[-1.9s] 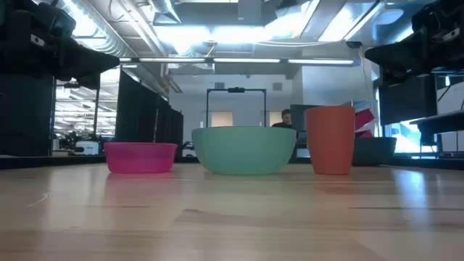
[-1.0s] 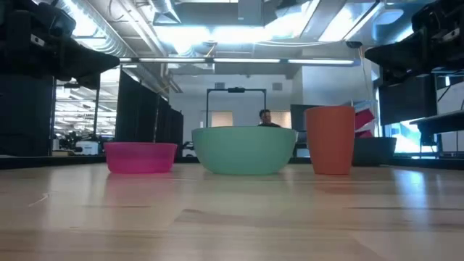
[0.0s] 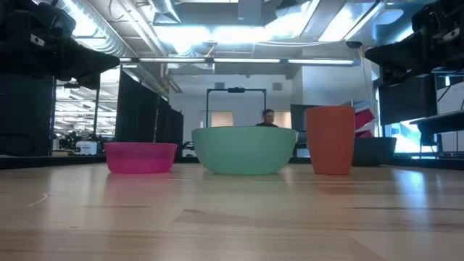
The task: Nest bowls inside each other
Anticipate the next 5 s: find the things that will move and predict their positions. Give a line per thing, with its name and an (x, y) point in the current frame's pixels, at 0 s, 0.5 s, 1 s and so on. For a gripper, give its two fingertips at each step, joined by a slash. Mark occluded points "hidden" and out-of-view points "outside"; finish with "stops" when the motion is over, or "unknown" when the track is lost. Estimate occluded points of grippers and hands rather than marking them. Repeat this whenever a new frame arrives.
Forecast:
robot's left gripper: (118, 62)/(118, 62) (118, 62)/(118, 62) (118, 62)/(118, 62) (125, 30)/(125, 30) outside outside outside outside outside outside outside
robot's right gripper: (366, 58)/(366, 58) (366, 58)/(366, 58) (366, 58)/(366, 58) (363, 46)/(363, 46) (364, 34)/(364, 34) (361, 39)/(361, 39) (359, 52)/(358, 52) stops

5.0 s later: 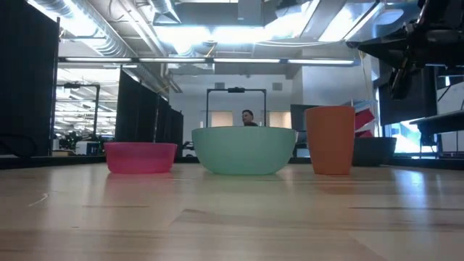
dark green bowl: hidden (152, 46) (225, 90) (239, 124) (242, 141) stops
robot's left gripper: outside (140, 75)/(140, 75) (227, 103)/(227, 103) (229, 129)/(229, 128) (237, 132)/(239, 128) (247, 101)/(249, 97) (229, 43)/(230, 37) (197, 6)/outside outside stops
robot's right gripper: (359, 51)/(359, 51) (358, 60)/(358, 60) (359, 67)/(359, 68) (359, 67)/(359, 67) (359, 67)/(359, 67) (359, 54)/(359, 54) (357, 41)/(357, 42) (347, 100)/(352, 98) (349, 134)/(352, 132) (358, 149)/(362, 147) (368, 162)/(368, 162)

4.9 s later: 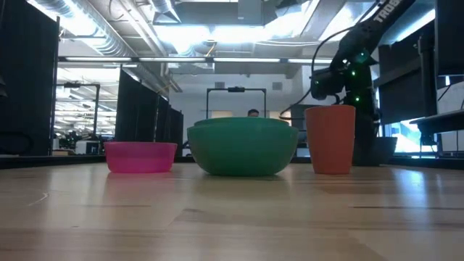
dark blue bowl: (368, 152) (349, 131) (305, 107) (260, 83) (247, 84) (245, 106) (245, 121) (245, 128) (244, 133) stops
robot's right gripper: (368, 162)/(370, 160) (338, 139)/(338, 139) (271, 71)/(271, 71) (243, 69)/(243, 69) (244, 69)/(244, 69) (243, 98)/(243, 98) (240, 111)/(240, 113) (276, 51)/(273, 62) outside outside outside

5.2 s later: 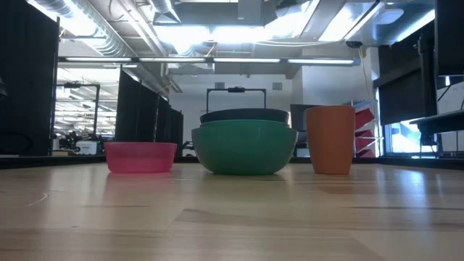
beige bowl: hidden hidden hidden hidden hidden (245, 95) (245, 120) stops
robot's left gripper: outside outside outside outside outside outside outside outside outside outside (155, 23)/(153, 16)
robot's right gripper: outside outside outside (383, 17)/(383, 17) (242, 68)/(242, 68) (247, 106)/(247, 106) (246, 124)/(246, 124) (245, 118)/(245, 120) (248, 90)/(248, 95) (248, 47)/(248, 54) outside/(255, 7)

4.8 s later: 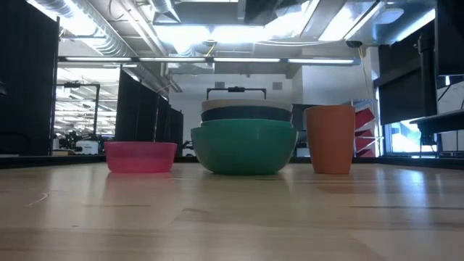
pink bowl: (141, 157) (141, 157) (142, 149) (143, 137) (144, 125) (203, 85) (240, 81) hidden hidden hidden hidden
robot's left gripper: outside (124, 81)/(119, 71) (129, 138)/(130, 134) (140, 156)/(141, 154) (145, 133)/(145, 133) (201, 58)/(201, 58) (237, 100)/(237, 100) (243, 113)/(244, 111) (250, 115)/(250, 110) (246, 37)/(246, 32) outside
robot's right gripper: (248, 19)/(247, 29) outside outside outside outside outside outside outside outside outside outside

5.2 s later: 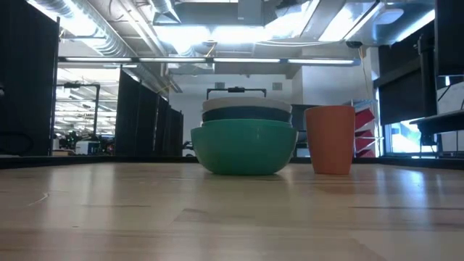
robot's left gripper: outside outside outside (125, 21)/(125, 21) (125, 31)/(125, 31) (114, 42)/(114, 42) (108, 51)/(108, 51) stops

